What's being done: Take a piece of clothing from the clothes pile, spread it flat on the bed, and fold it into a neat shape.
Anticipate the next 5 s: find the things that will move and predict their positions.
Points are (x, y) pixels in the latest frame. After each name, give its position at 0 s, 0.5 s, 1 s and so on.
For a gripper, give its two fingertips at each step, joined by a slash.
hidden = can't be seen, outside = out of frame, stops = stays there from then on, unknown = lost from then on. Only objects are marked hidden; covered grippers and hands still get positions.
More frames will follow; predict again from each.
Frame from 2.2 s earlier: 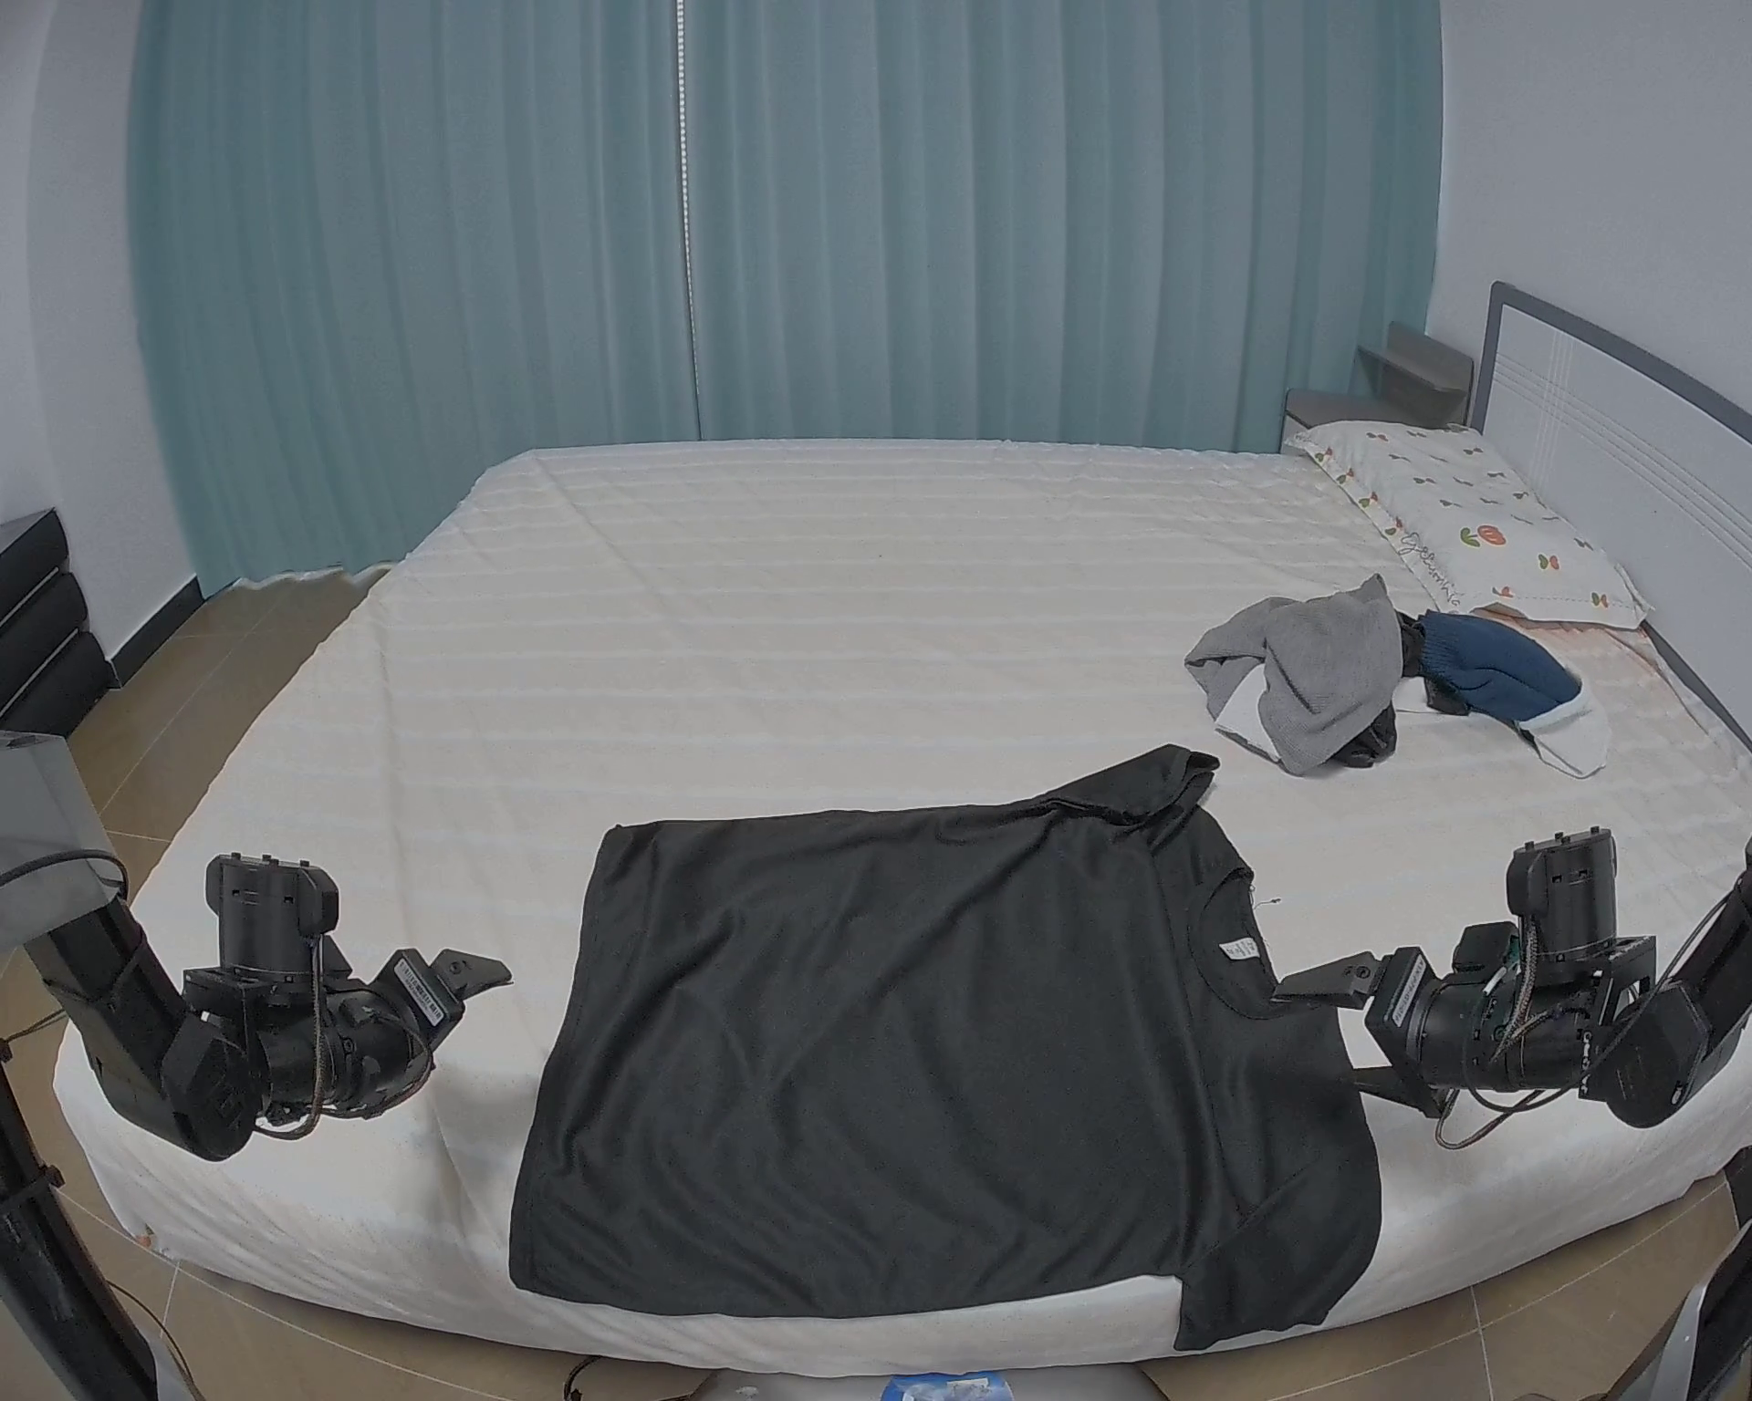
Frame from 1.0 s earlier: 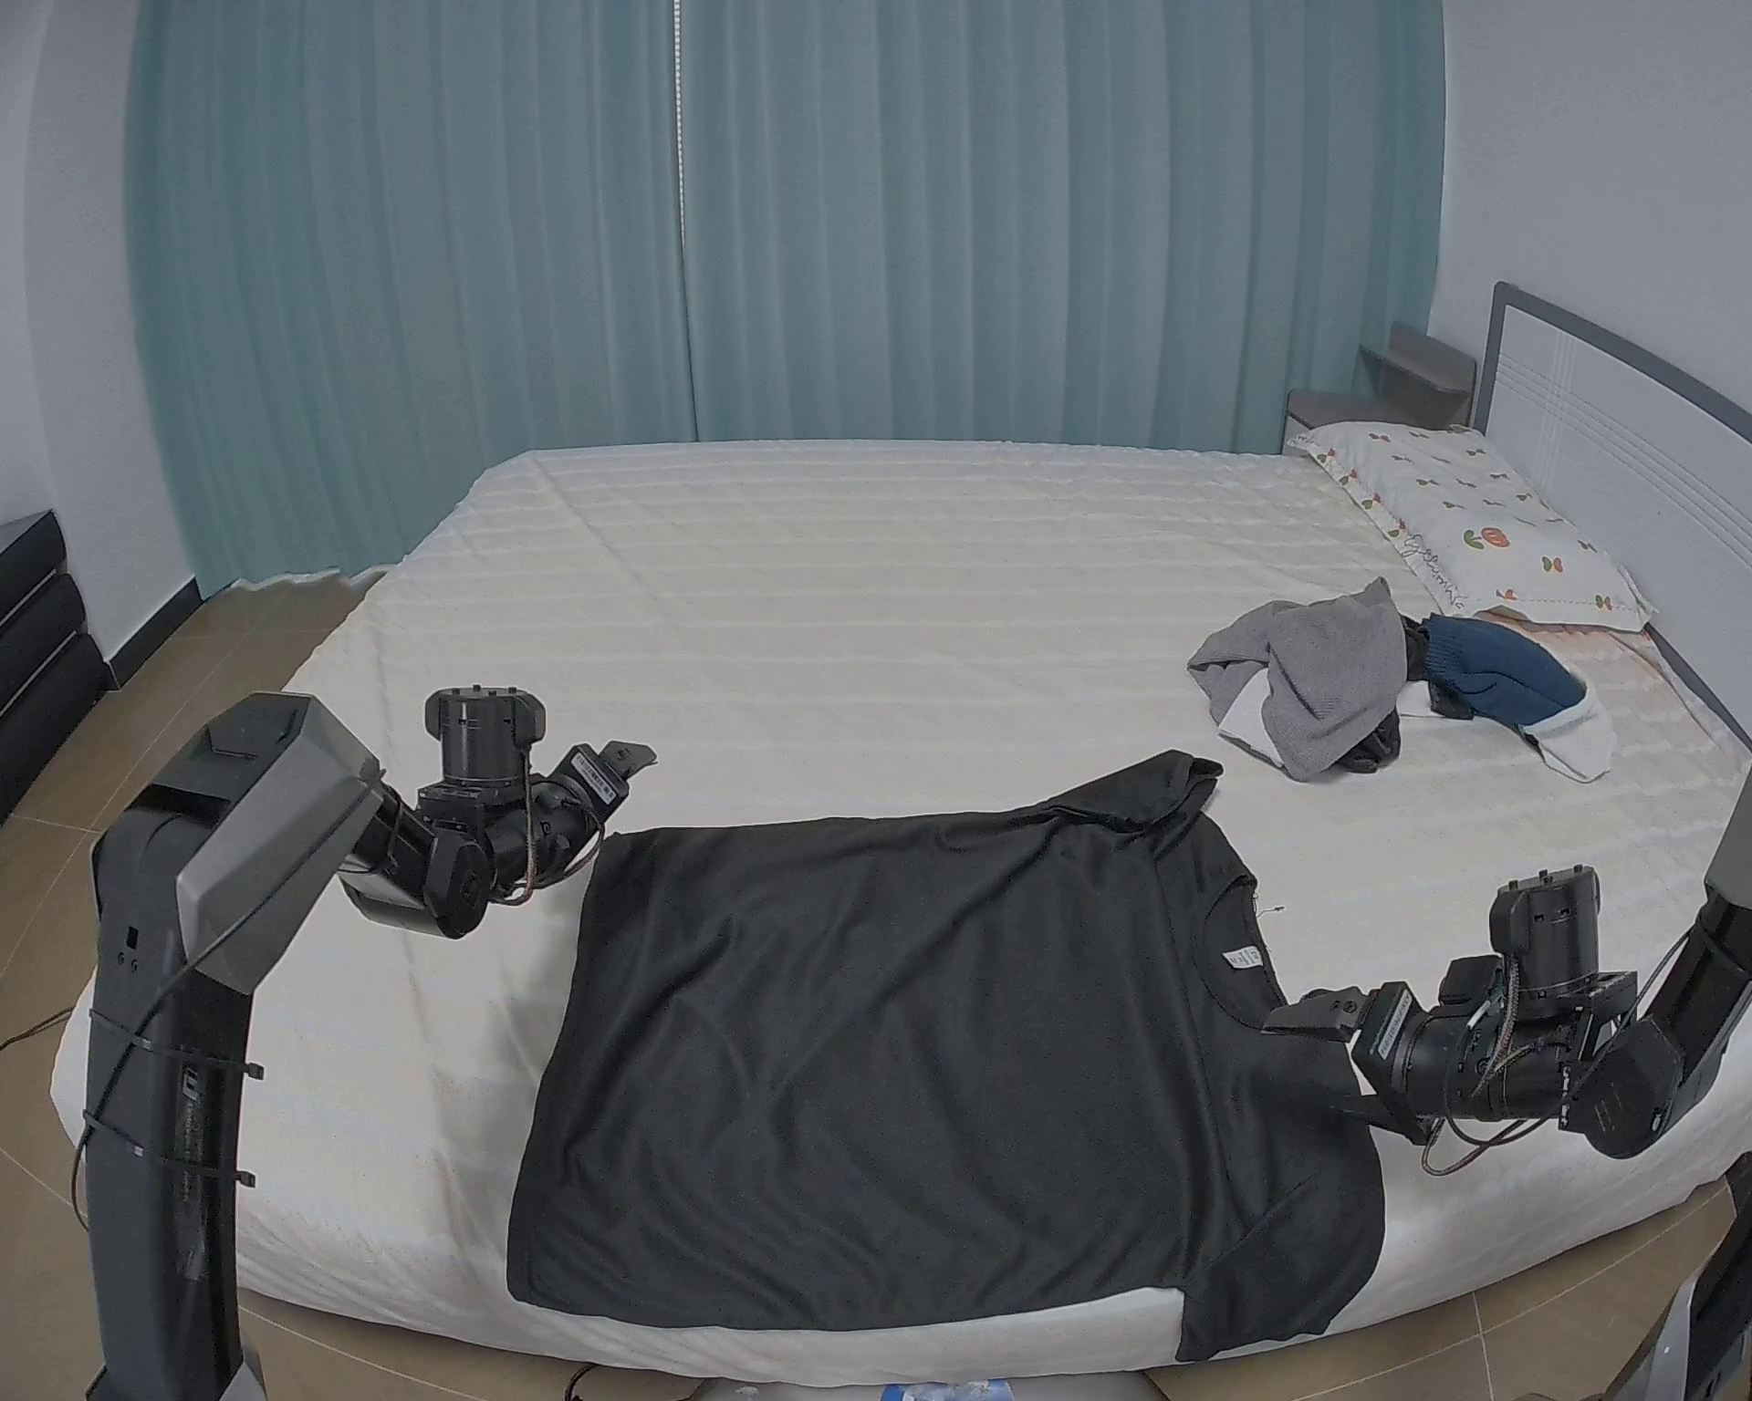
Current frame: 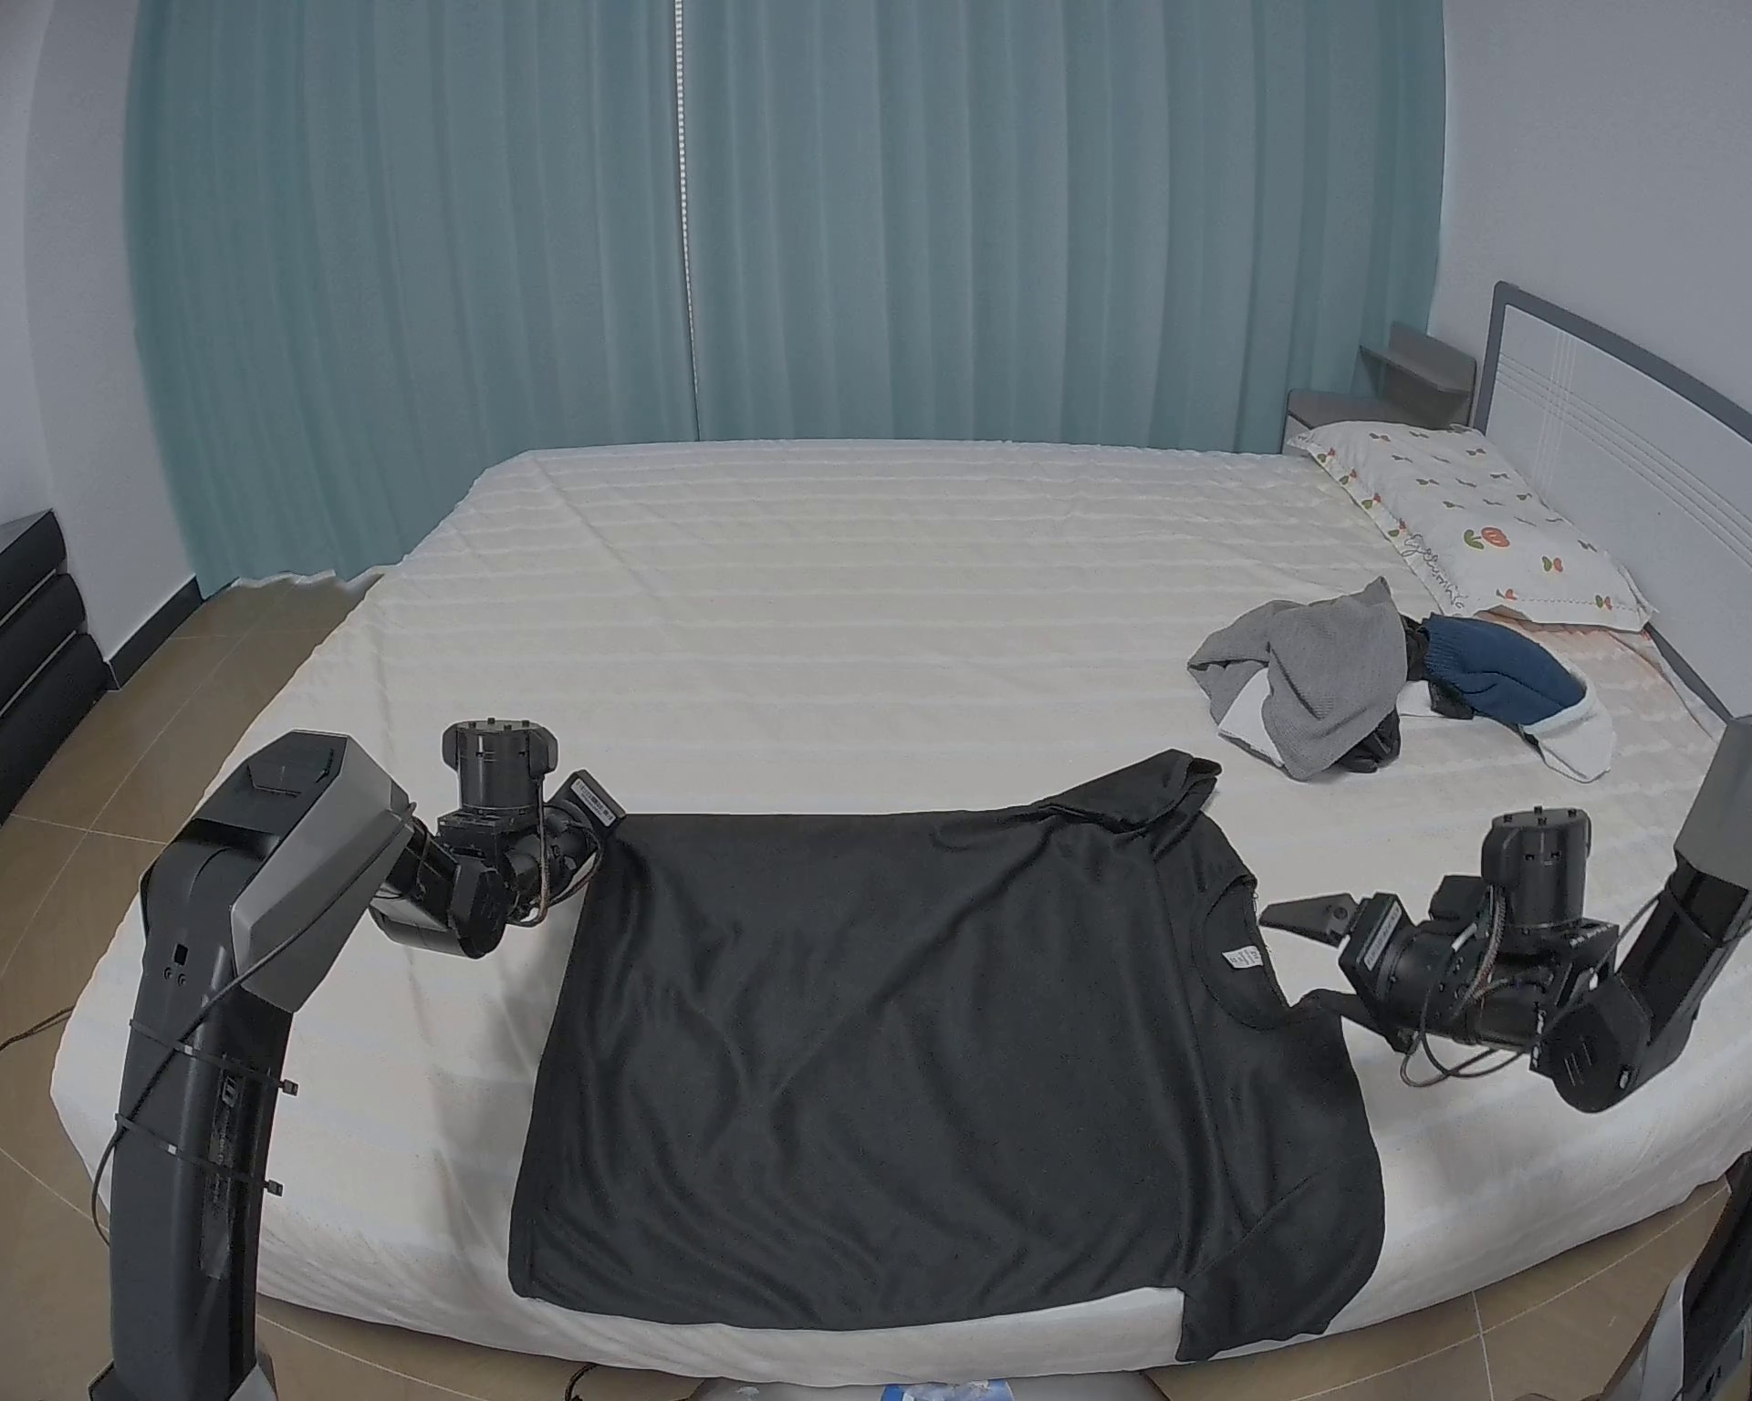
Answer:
black T-shirt: (950, 1064) (942, 1056) (933, 1051) (933, 1050) (931, 1048) (931, 1048) (932, 1047) (935, 1043) (938, 1036) stops
robot's left gripper: (593, 819)/(597, 815) (560, 798)/(564, 794) (548, 792)/(551, 787) (547, 795)/(551, 791) (541, 798)/(545, 793) (543, 799)/(546, 795) (546, 802)/(549, 798) (547, 801)/(550, 797) (555, 796)/(558, 792) (562, 791)/(565, 787) (562, 803)/(576, 786)
robot's right gripper: (1267, 887)/(1325, 968) (1205, 778)/(1272, 852) (1204, 777)/(1272, 839) (1235, 821)/(1243, 828) (1254, 802)/(1258, 805) (1184, 796)/(1252, 855) (1219, 822)/(1223, 826) (1245, 796)/(1249, 799) (1254, 764)/(1258, 767) (1260, 744)/(1264, 748) (1244, 755)/(1261, 769)

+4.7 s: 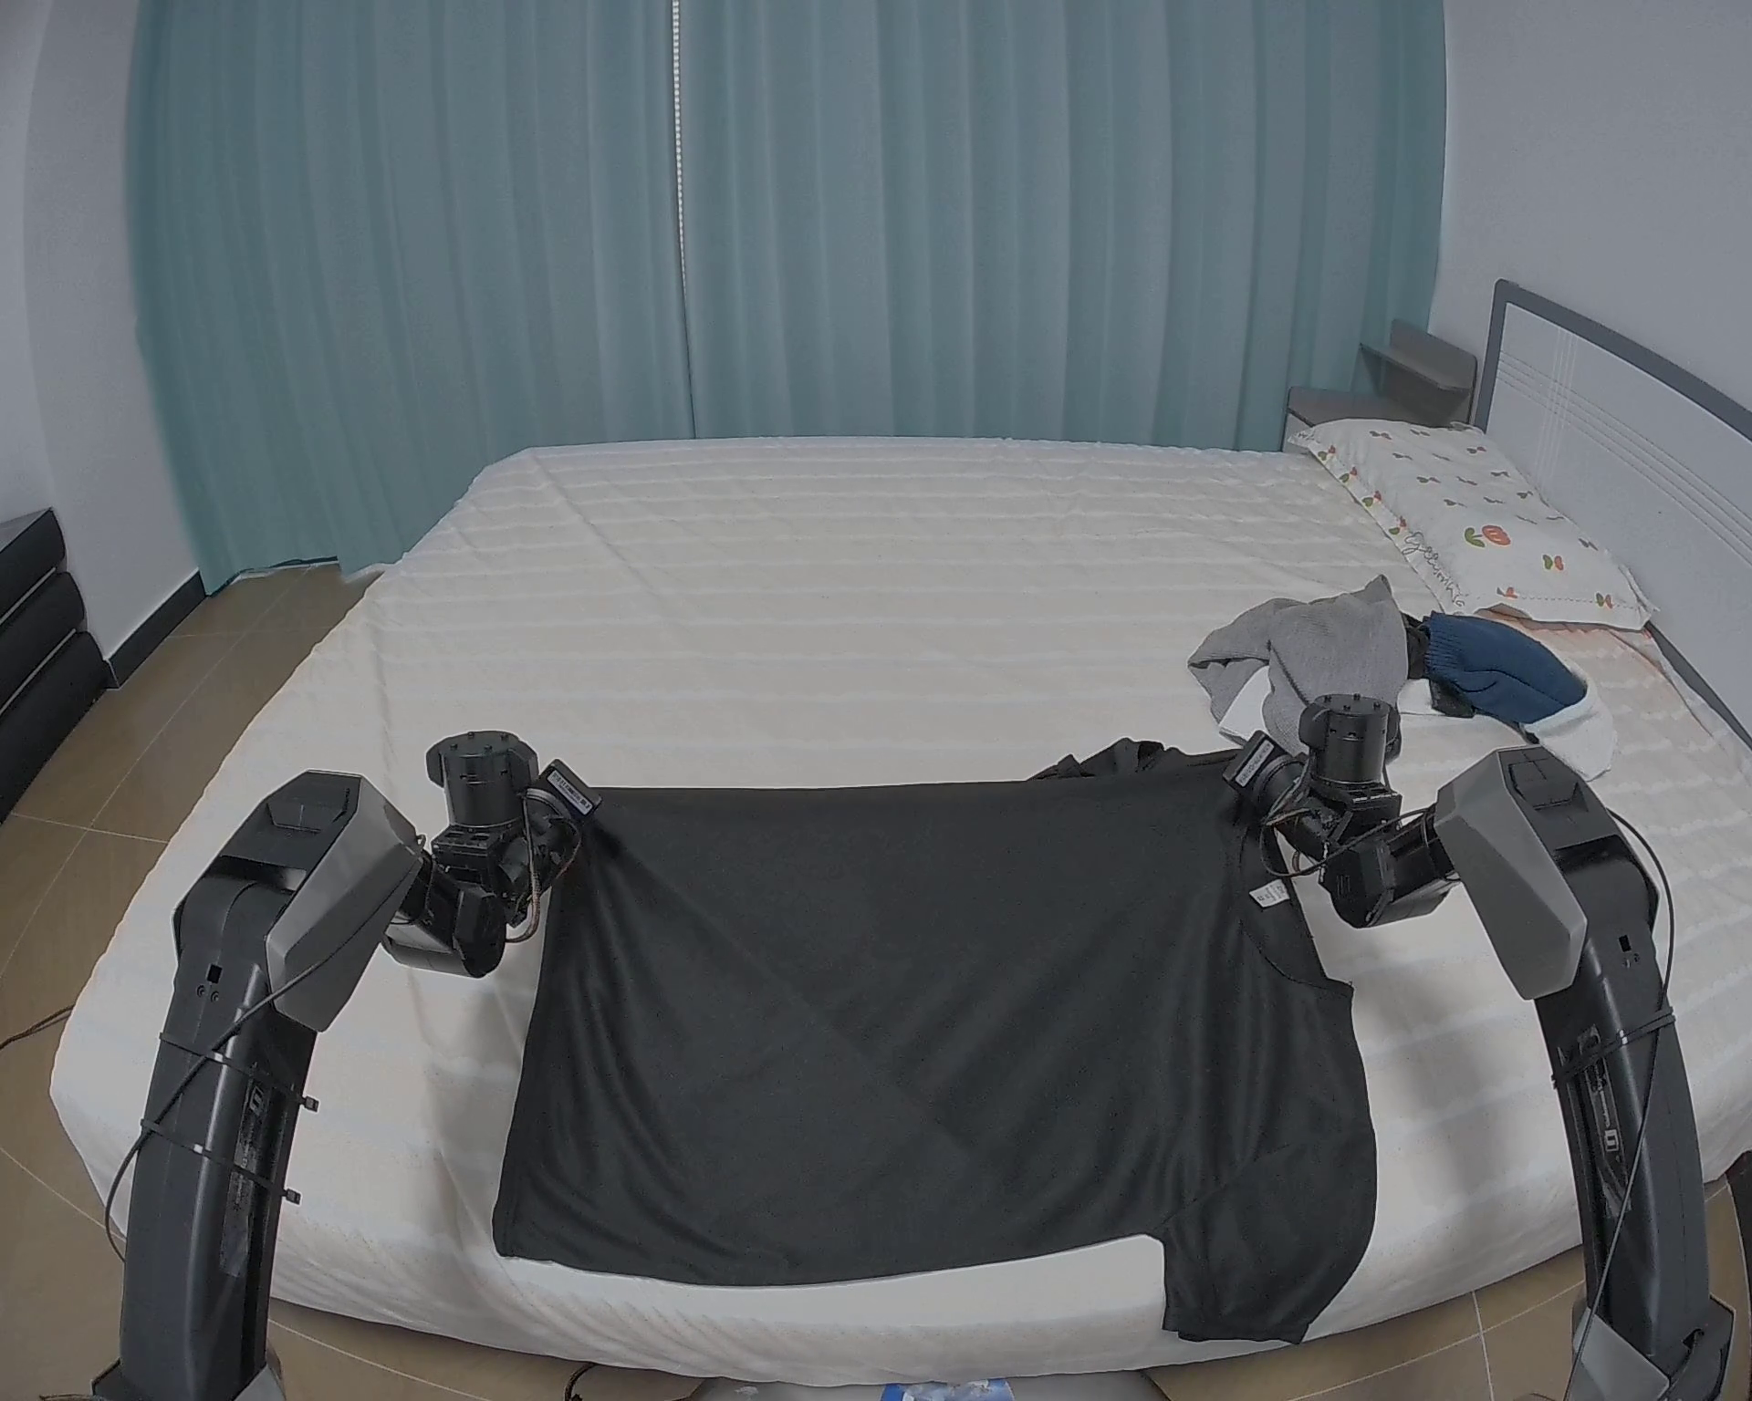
black T-shirt: (942, 1026) (942, 1029) (942, 1032) (942, 1032) (942, 1030) (940, 1002) (936, 962) stops
robot's left gripper: (566, 794)/(569, 791) (542, 825)/(598, 762) (532, 827)/(588, 753) (476, 808)/(525, 721) (456, 955)/(509, 854) (475, 1100)/(531, 1007) (476, 1145)/(549, 1073) (510, 1160)/(589, 1095) (529, 1147)/(534, 1144) (504, 1177)/(509, 1174) (496, 1155)/(572, 1100)
robot's right gripper: (1254, 751)/(1258, 754) (1220, 742)/(1281, 793) (1223, 696)/(1291, 756) (1226, 766)/(1299, 830) (1271, 889)/(1338, 961) (1289, 977)/(1337, 1053) (1285, 1001)/(1336, 1075) (1282, 1000)/(1333, 1073) (1289, 1009)/(1342, 1079) (1283, 1053)/(1344, 1113) (1275, 1065)/(1339, 1122)

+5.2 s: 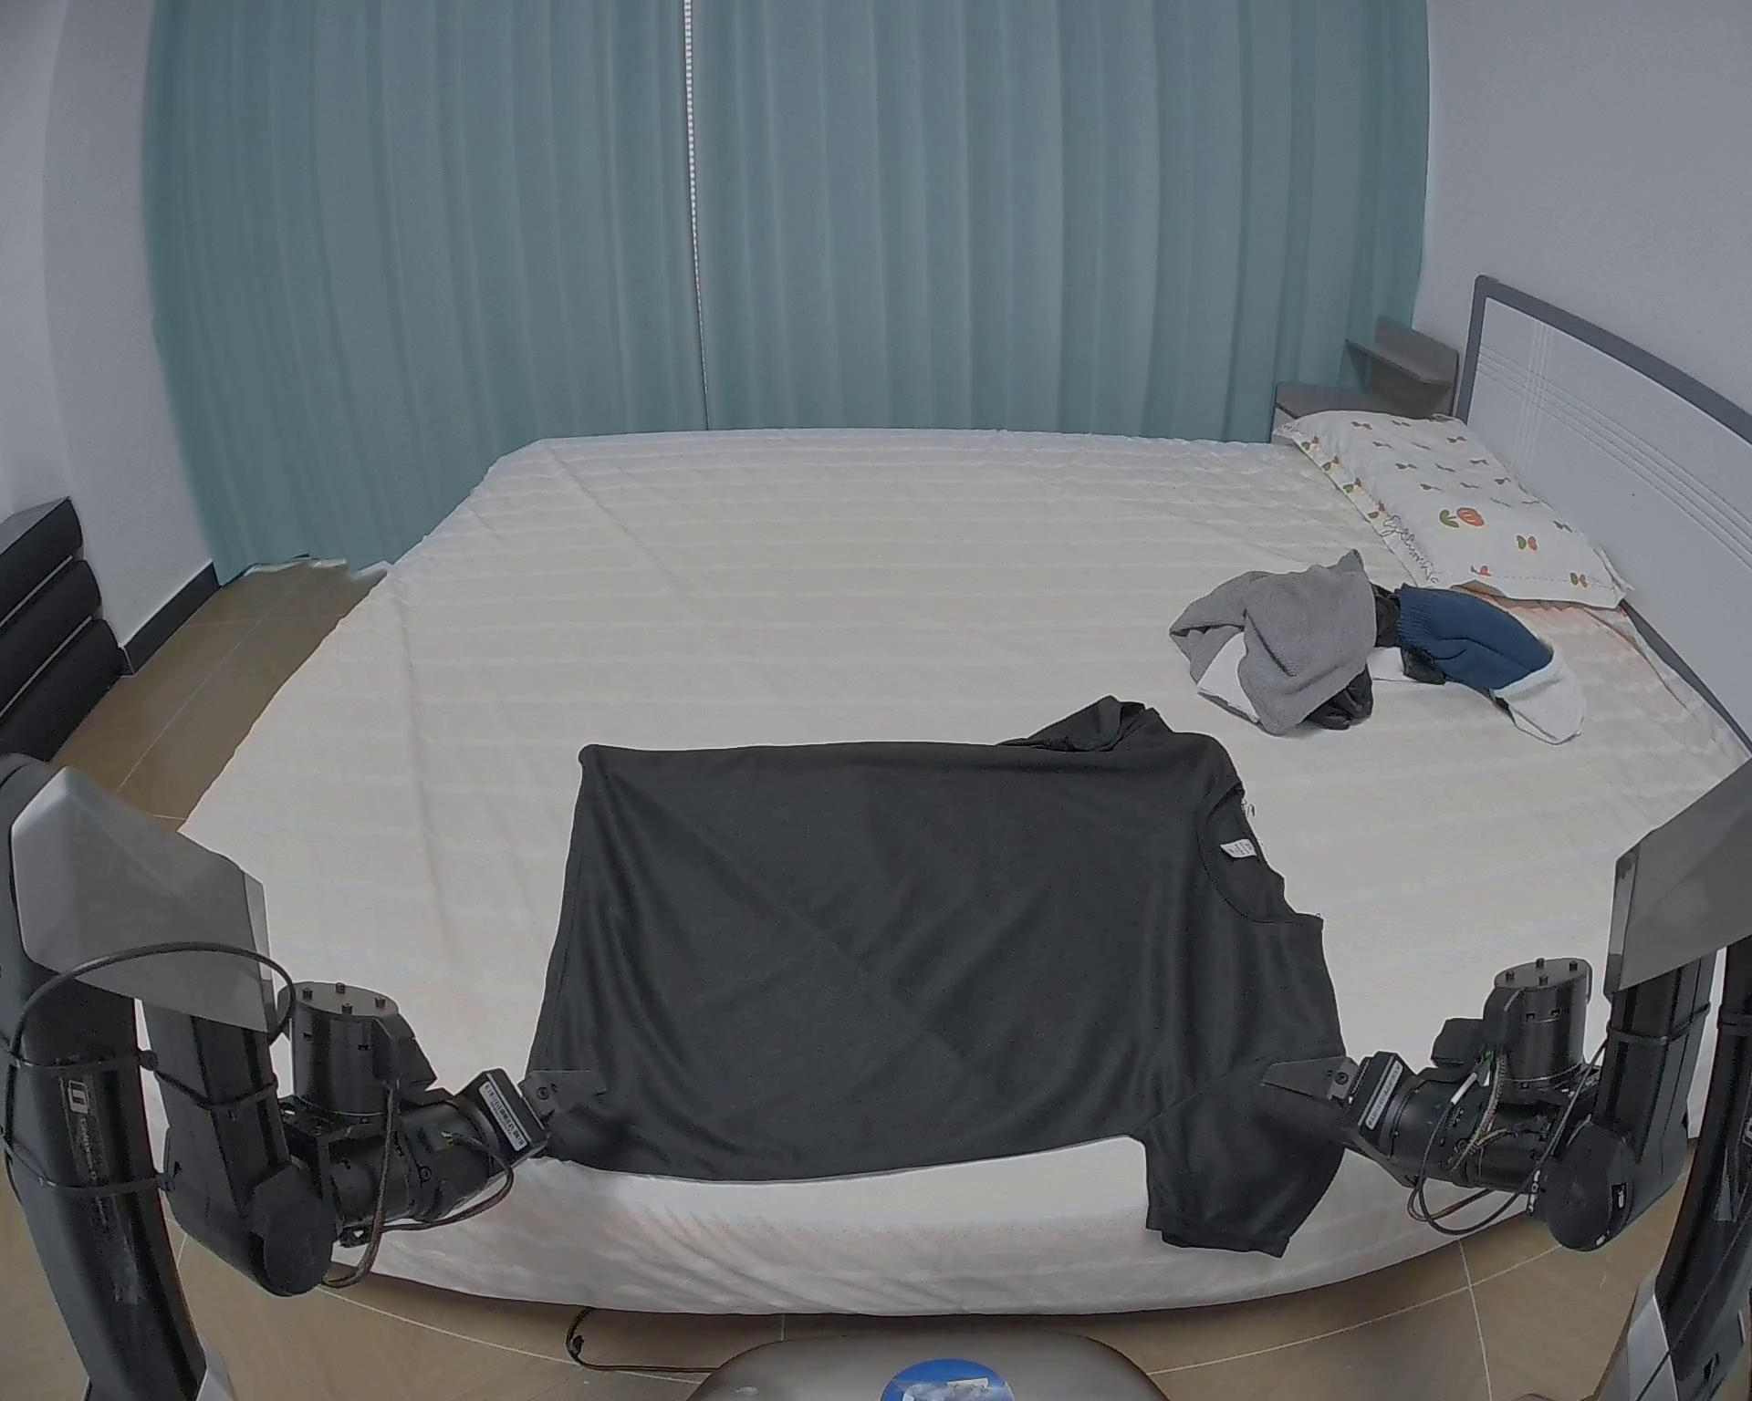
black T-shirt: (936, 955) (936, 953) (936, 952) (936, 952) (937, 955) (940, 970) (941, 983) (939, 984) (937, 985) (941, 985) (954, 997)
robot's left gripper: (520, 1145)/(602, 1084) (552, 1138)/(590, 1113) (549, 1147)/(554, 1144) (547, 1155)/(552, 1152) (546, 1155)/(551, 1152) (527, 1175)/(532, 1173) (502, 1202)/(508, 1200) (501, 1203)/(509, 1201) (453, 1181)/(552, 1143) (439, 1146)/(528, 1096) (439, 1124)/(523, 1068)
robot's right gripper: (1275, 1063)/(1338, 1121) (1279, 1061)/(1342, 1119) (1282, 1106)/(1357, 1141) (1270, 1119)/(1345, 1149) (1333, 1152)/(1337, 1153) (1352, 1194)/(1357, 1195) (1358, 1216)/(1363, 1216) (1360, 1201)/(1367, 1201) (1327, 1134)/(1415, 1150) (1326, 1105)/(1411, 1131) (1307, 1097)/(1386, 1132)

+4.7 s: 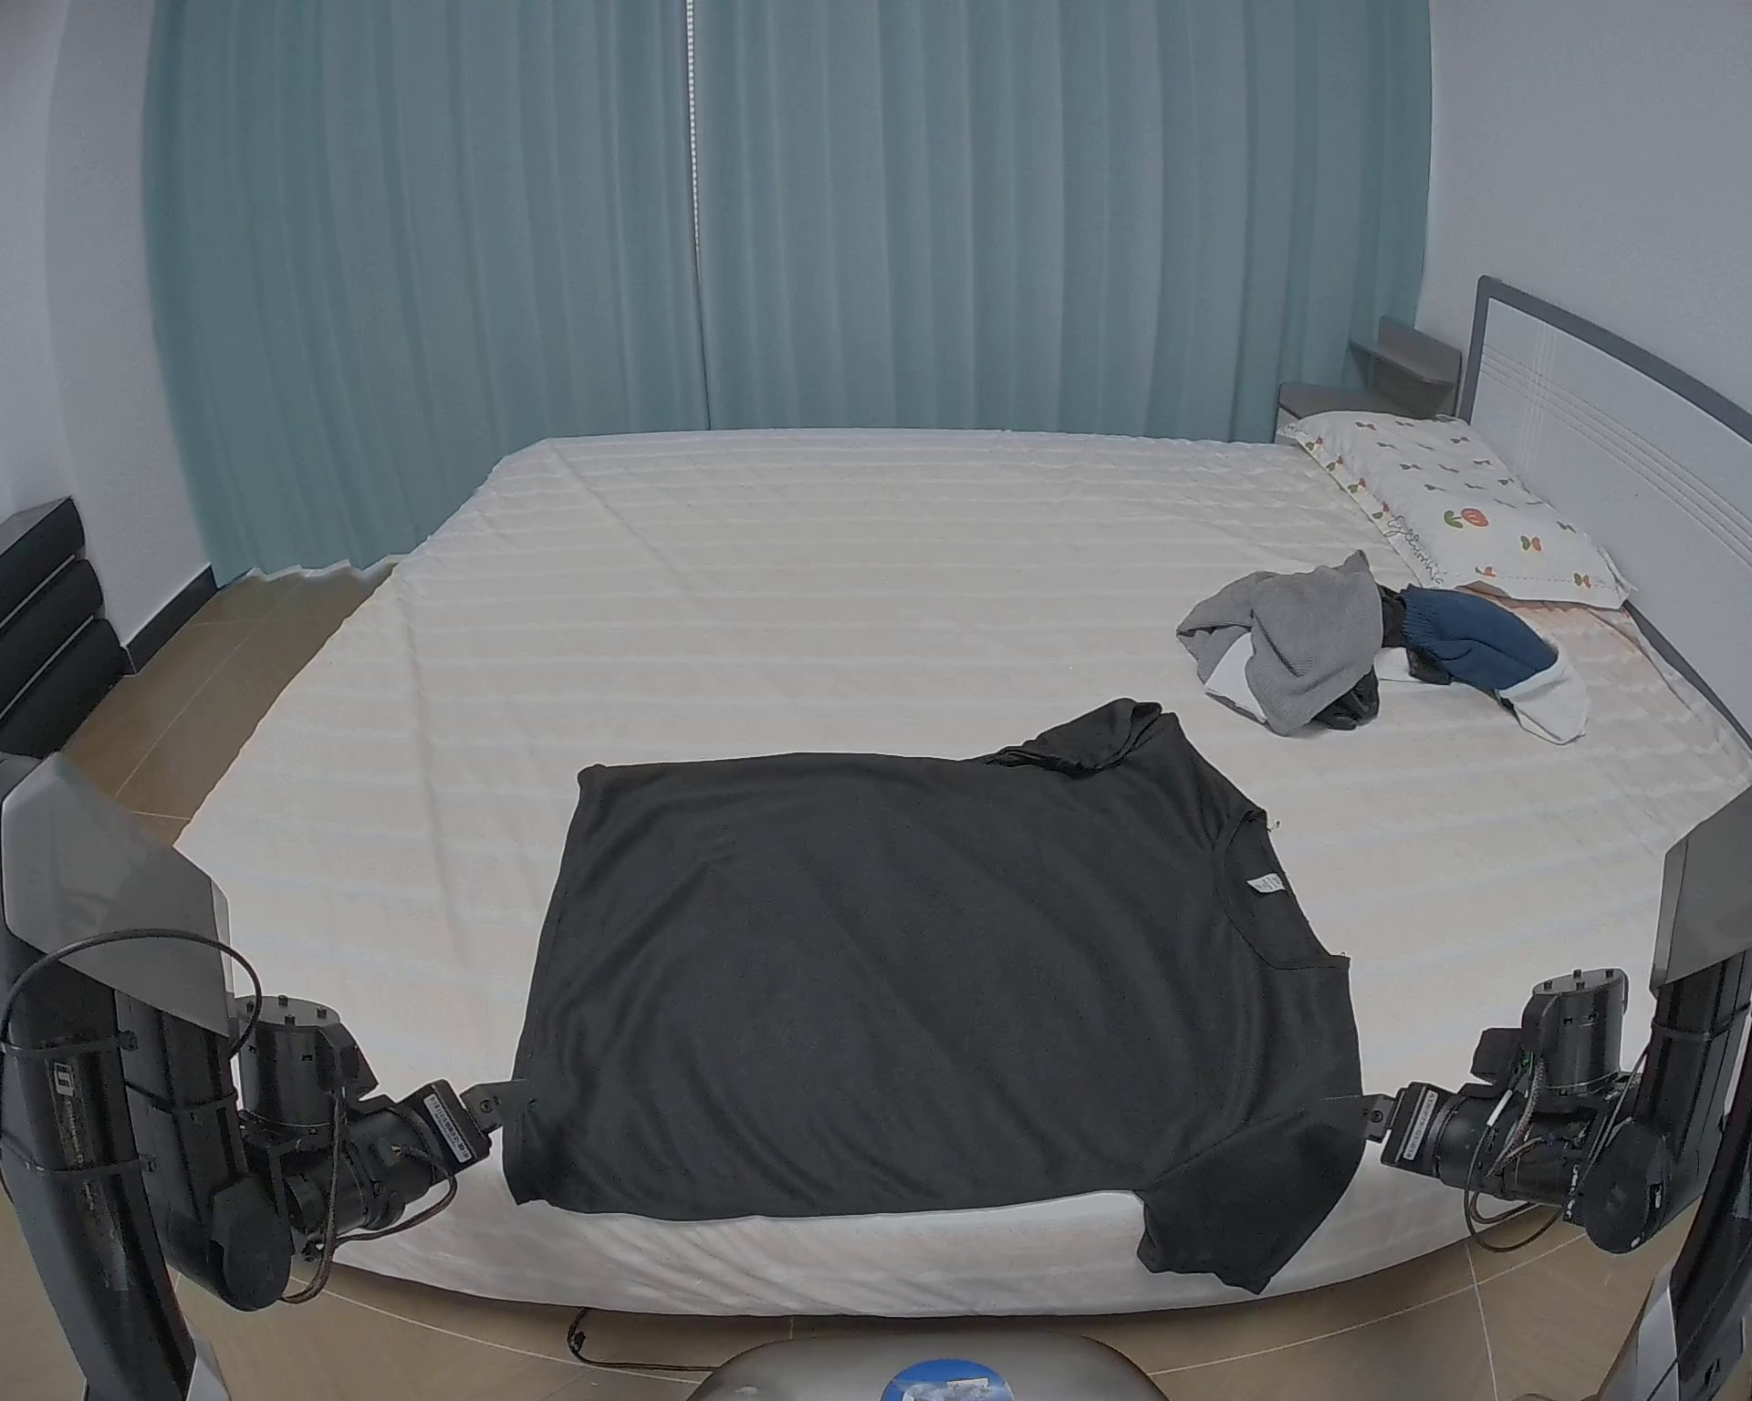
black T-shirt: (945, 985) (961, 1004) (961, 1092) stops
robot's left gripper: (438, 1139)/(526, 1088) (443, 1121)/(527, 1064) (447, 1120)/(530, 1063) (451, 1122)/(532, 1061) (461, 1138)/(543, 1078) (466, 1151)/(548, 1092) (471, 1160)/(556, 1103) (472, 1164)/(556, 1108) (473, 1165)/(558, 1109) (473, 1156)/(556, 1098) (484, 1015)/(558, 945)
robot's right gripper: (1323, 1095)/(1406, 1124) (1287, 1084)/(1365, 1122) (1229, 1007)/(1307, 1050) (1172, 841)/(1251, 908) (1127, 762)/(1203, 834) (1089, 762)/(1164, 829) (1081, 768)/(1154, 834) (1082, 746)/(1149, 810) (1095, 630)/(1151, 690) (1122, 705)/(1186, 758) (1188, 674)/(1251, 731)

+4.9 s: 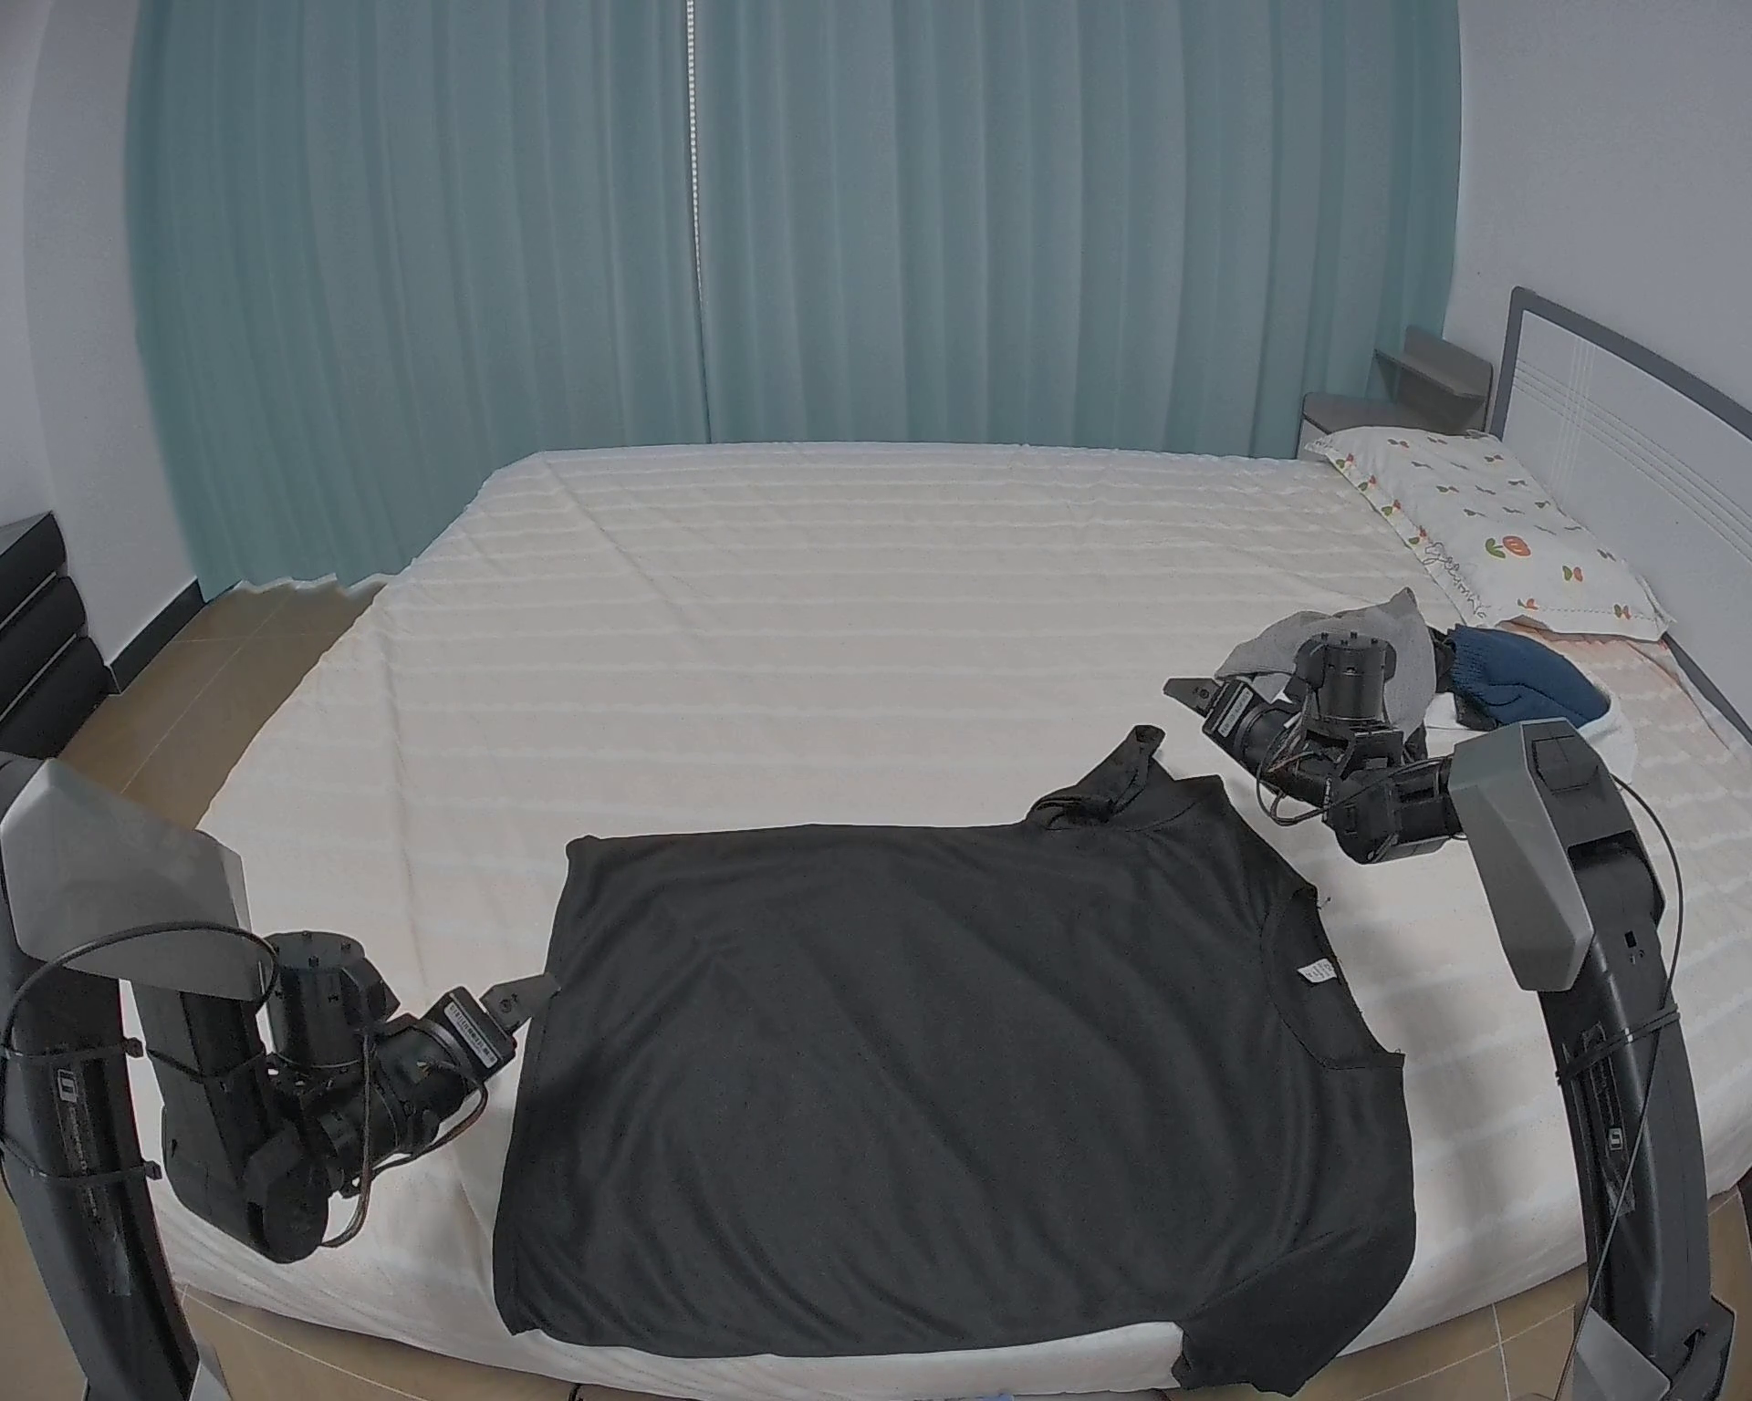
robot's left gripper: (476, 1044)/(551, 975) (520, 877)/(593, 802) (549, 836)/(617, 767) (558, 867)/(626, 801) (562, 863)/(629, 798) (566, 867)/(634, 802) (576, 855)/(646, 789) (603, 823)/(614, 813) (576, 777)/(580, 773) (583, 797)/(587, 793) (577, 805)/(590, 793)
robot's right gripper: (1183, 675)/(1245, 732) (1193, 693)/(1257, 747) (1187, 719)/(1253, 770) (1211, 773)/(1217, 776) (1245, 761)/(1249, 763) (1245, 766)/(1249, 769) (1243, 766)/(1247, 769) (1241, 762)/(1245, 765) (1266, 722)/(1270, 725) (1253, 759)/(1257, 761) (1250, 759)/(1257, 764)

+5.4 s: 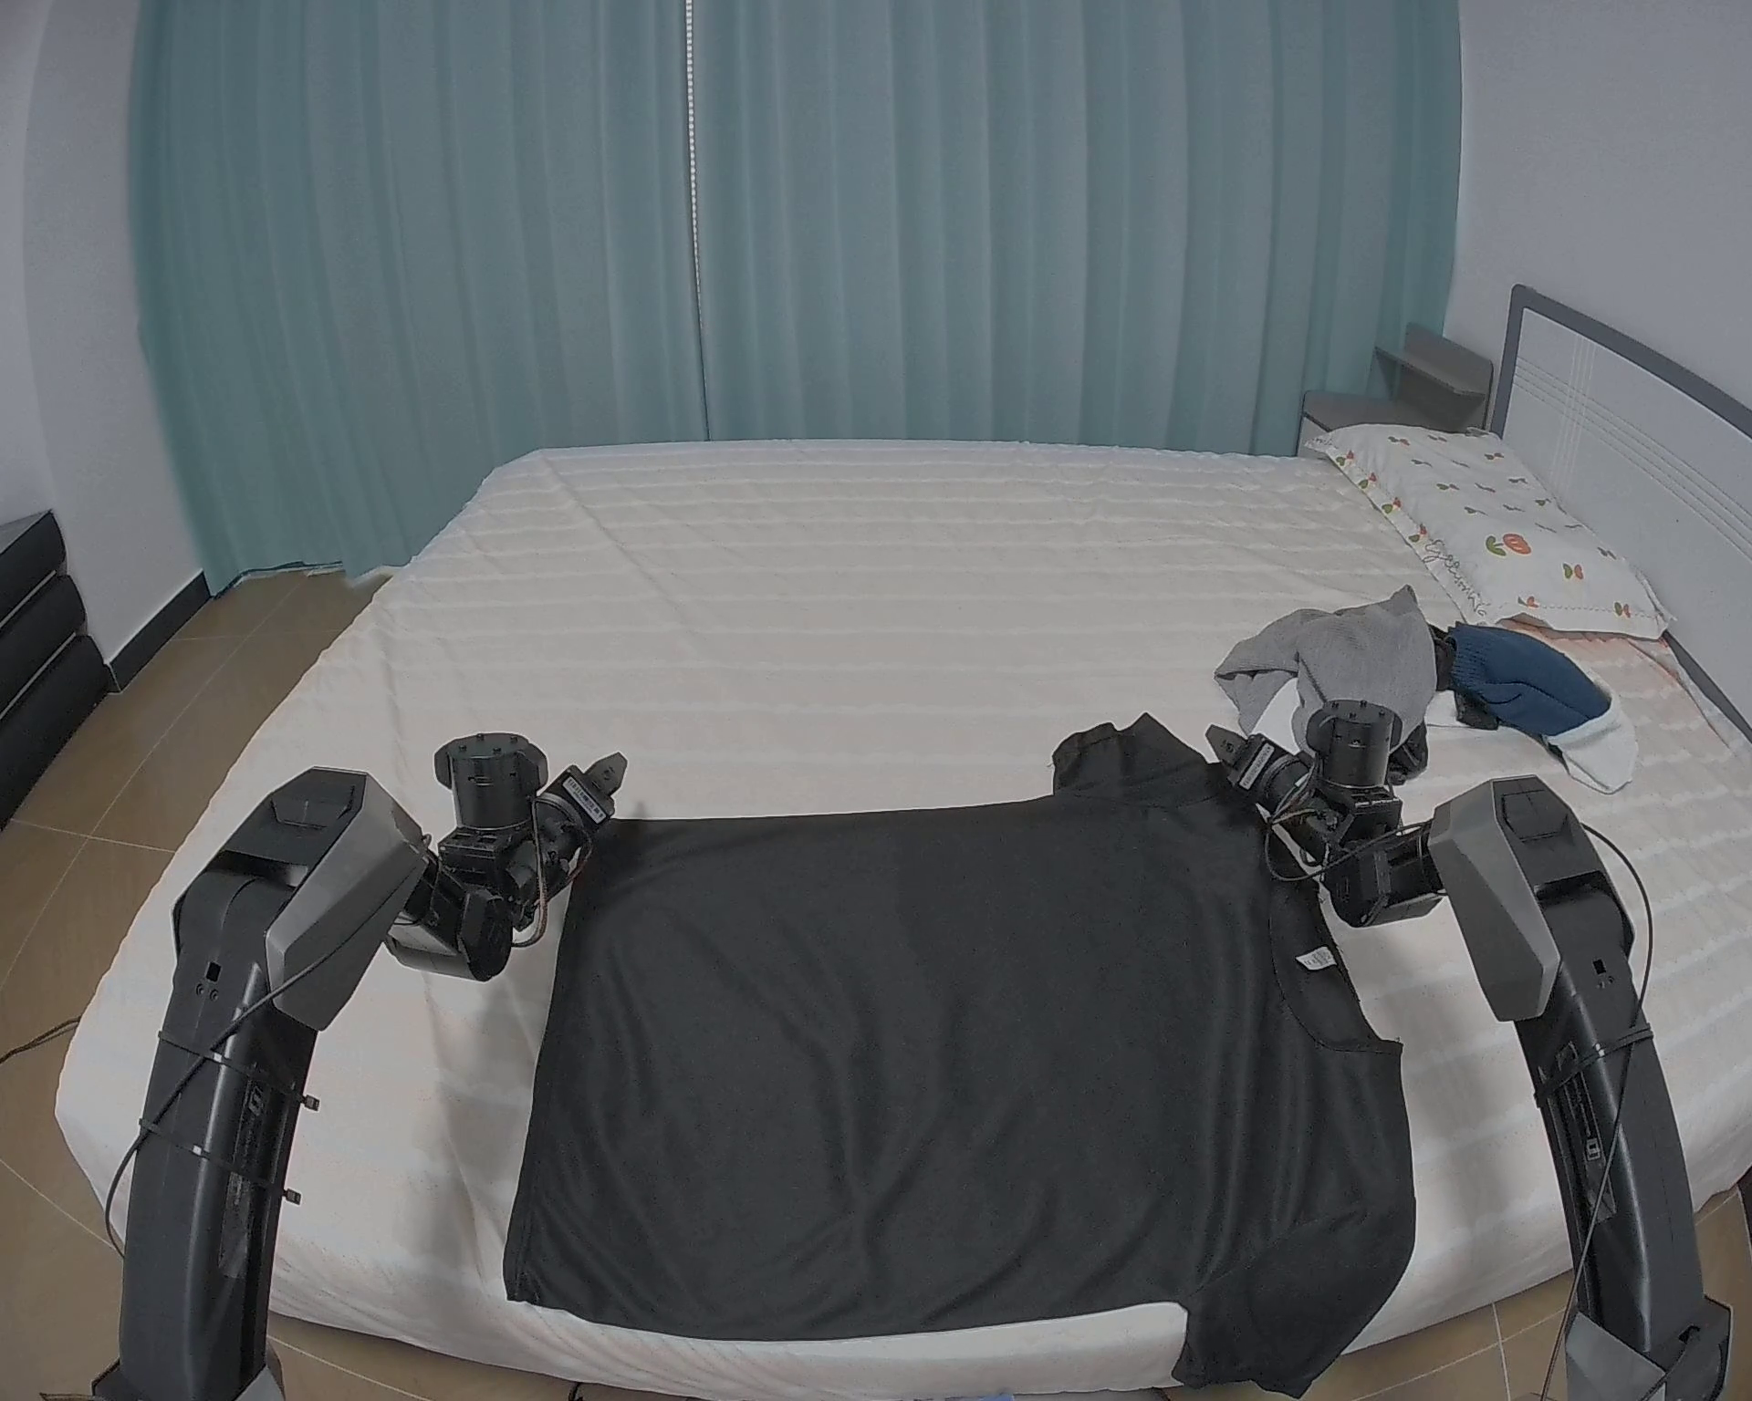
black T-shirt: (972, 1062) (972, 1062) (970, 1037) (965, 983) (944, 969) (924, 980) stops
robot's left gripper: (544, 827)/(612, 762) (498, 813)/(567, 737) (495, 927)/(574, 847) (511, 1115)/(592, 1035) (511, 1141)/(590, 1060) (454, 1162)/(534, 1106) (451, 1170)/(537, 1127) (481, 1164)/(570, 1123) (501, 1178)/(508, 1175) (486, 1175)/(492, 1172) (473, 1173)/(479, 1170)
robot's right gripper: (1227, 715)/(1297, 762) (1276, 743)/(1348, 796) (1303, 857)/(1377, 920) (1318, 1058)/(1387, 1114) (1314, 1080)/(1384, 1134) (1313, 1089)/(1383, 1142) (1309, 1094)/(1380, 1146) (1308, 1099)/(1379, 1150) (1307, 1107)/(1379, 1156) (1295, 1067)/(1369, 1113) (1273, 1039)/(1344, 1080)

